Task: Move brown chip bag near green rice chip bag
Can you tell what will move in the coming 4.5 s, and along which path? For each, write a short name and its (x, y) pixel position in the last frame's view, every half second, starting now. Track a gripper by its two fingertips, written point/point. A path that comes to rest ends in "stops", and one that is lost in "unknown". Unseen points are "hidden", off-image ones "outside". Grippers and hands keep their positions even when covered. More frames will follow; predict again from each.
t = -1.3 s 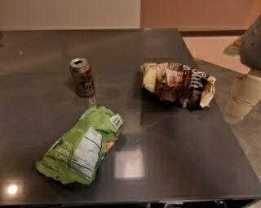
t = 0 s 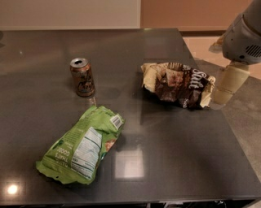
brown chip bag: (178, 85) (178, 85) (178, 85) (178, 85) (179, 83) (175, 83) (171, 86) (168, 90) (162, 99) (153, 109)
robot gripper: (215, 107)/(211, 49) (203, 105)/(201, 55) (195, 102)/(196, 62) (190, 99)/(193, 70) (189, 93)/(191, 80) (188, 87)/(189, 80) (187, 88)/(186, 83) (185, 92)/(185, 88) (181, 100)/(180, 96) (174, 109)/(173, 104)

